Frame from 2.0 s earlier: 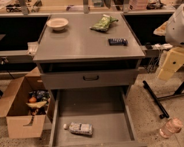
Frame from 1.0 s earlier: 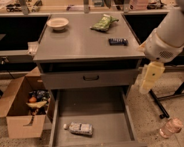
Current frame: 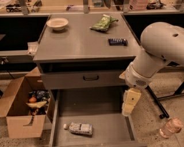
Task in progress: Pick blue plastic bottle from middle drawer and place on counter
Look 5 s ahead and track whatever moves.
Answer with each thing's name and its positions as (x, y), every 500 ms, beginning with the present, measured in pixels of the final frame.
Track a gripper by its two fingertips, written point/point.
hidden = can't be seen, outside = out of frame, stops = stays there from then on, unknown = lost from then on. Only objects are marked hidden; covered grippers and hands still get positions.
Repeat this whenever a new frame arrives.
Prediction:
clear plastic bottle with blue-white label: (79, 128) (79, 128) (79, 128) (79, 128) (79, 128) (79, 128) (79, 128) (77, 127) (76, 127) (74, 122) (80, 117)
robot gripper with yellow fingers: (126, 115)/(124, 107) (110, 126)/(109, 118) (98, 134)/(98, 125) (94, 135)/(95, 126) (90, 136)/(91, 126) (87, 136)/(88, 127) (84, 137)/(86, 126) (83, 134)/(84, 125) (82, 132)/(83, 124) (81, 128)/(81, 119) (87, 123)/(87, 113)

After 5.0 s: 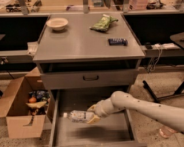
clear plastic bottle with blue-white label: (80, 117) (79, 112) (78, 105) (77, 95) (76, 85) (71, 67) (67, 49) (66, 36) (66, 34) (66, 36) (68, 36)
robot gripper with yellow fingers: (87, 123)/(87, 113) (86, 120)/(86, 108) (86, 112)/(85, 99) (86, 102)/(85, 88) (85, 92)/(84, 78) (81, 75)/(81, 60) (77, 57)/(77, 43) (74, 45)/(76, 33) (72, 43)/(75, 32) (73, 44)/(76, 34) (74, 44)/(77, 33)

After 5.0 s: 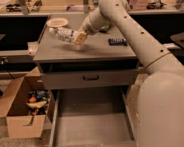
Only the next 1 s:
clear plastic bottle with blue-white label: (68, 36) (77, 34) (87, 32)
robot gripper with yellow fingers: (74, 44)/(77, 33) (74, 47)/(76, 34) (74, 49)/(74, 34)

